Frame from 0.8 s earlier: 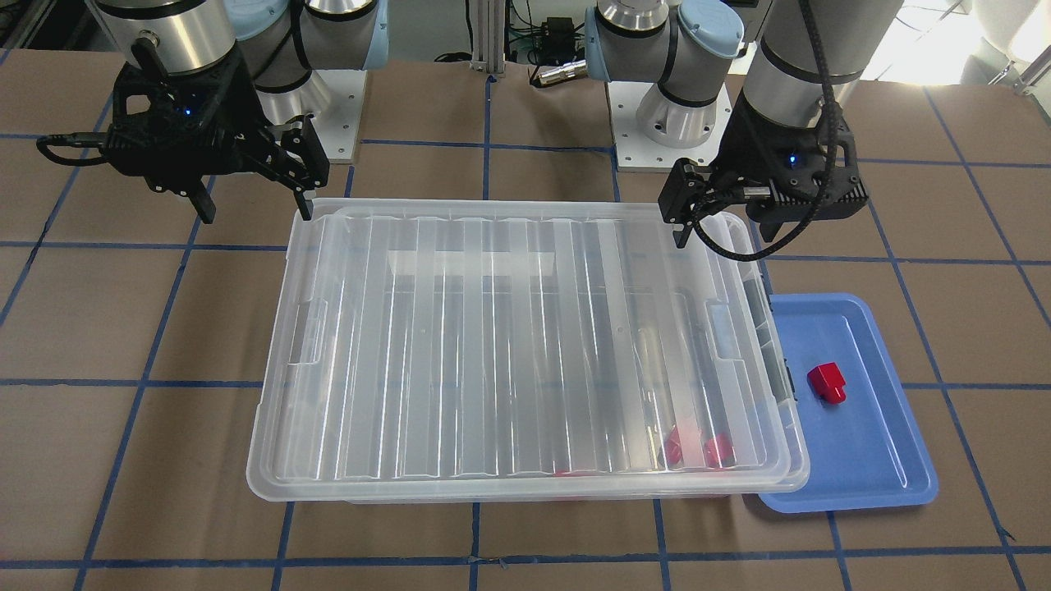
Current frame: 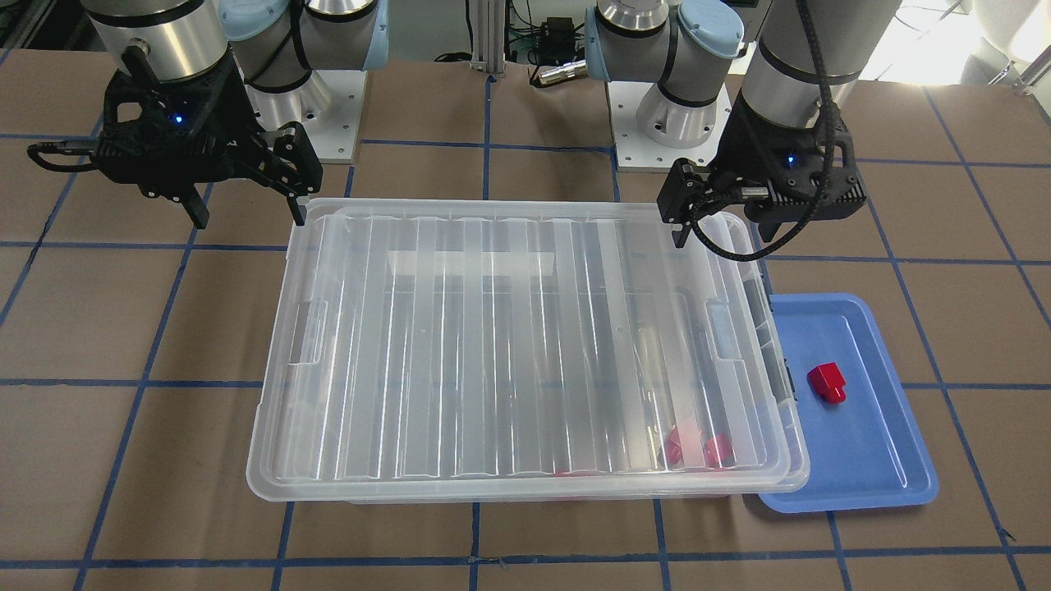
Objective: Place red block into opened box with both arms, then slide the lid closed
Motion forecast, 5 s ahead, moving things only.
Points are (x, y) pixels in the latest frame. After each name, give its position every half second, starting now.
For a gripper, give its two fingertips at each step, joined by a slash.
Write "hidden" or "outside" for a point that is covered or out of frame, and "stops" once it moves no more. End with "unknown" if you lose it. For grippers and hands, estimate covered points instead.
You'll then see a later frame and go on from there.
clear plastic lid: (525, 346) (506, 346) (486, 346) (444, 345) (382, 341) (361, 340) (340, 339) (332, 338) stops
red block: (828, 382) (828, 382) (828, 382) (828, 382) (829, 383) (838, 385) (848, 387) (815, 375) (751, 353) (699, 339) (670, 342)
robot's left gripper: (758, 239)/(680, 244) (801, 226)/(723, 231) (907, 285)/(844, 289) (901, 354)/(846, 358) (870, 375)/(820, 380) (839, 379)/(797, 383) (832, 385)/(814, 387) (878, 364)/(856, 365) (799, 325)/(773, 324) (689, 334)/(665, 335) (666, 339)/(645, 340)
robot's right gripper: (298, 220)/(209, 223) (297, 281)/(219, 281) (294, 317)/(221, 318) (214, 324)/(137, 326) (165, 320)/(84, 326) (124, 314)/(39, 322) (119, 313)/(34, 320) (111, 274)/(20, 280) (133, 207)/(39, 209) (261, 203)/(174, 200) (284, 203)/(199, 198)

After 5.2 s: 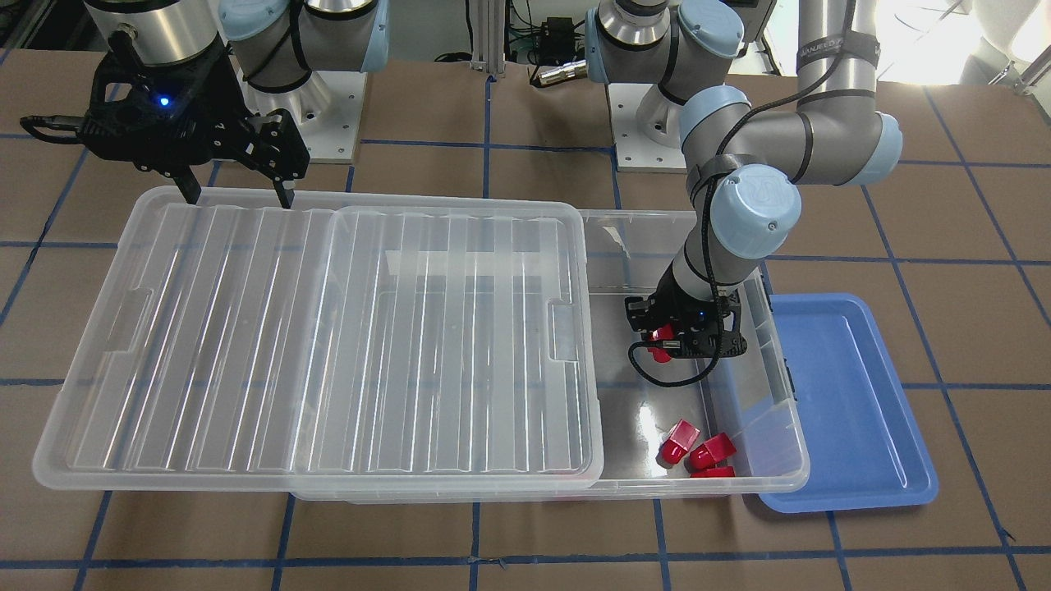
clear plastic lid: (332, 338) (332, 338) (332, 338) (332, 338) (332, 338) (355, 339) (384, 340) (414, 342) (468, 343) (493, 344) (514, 346)
robot's left gripper: (665, 342)/(643, 342) (699, 348)/(641, 350) (751, 288)/(676, 290) (773, 232)/(692, 232) (768, 251)/(688, 252) (769, 243)/(688, 243) (775, 240)/(695, 240) stops
robot's right gripper: (285, 203)/(200, 198) (285, 203)/(200, 199) (273, 205)/(186, 203) (101, 227)/(5, 228) (44, 288)/outside (80, 308)/(1, 315) (120, 316)/(44, 322) (174, 322)/(101, 329) (223, 323)/(151, 329) (266, 326)/(193, 332) (269, 327)/(194, 334)

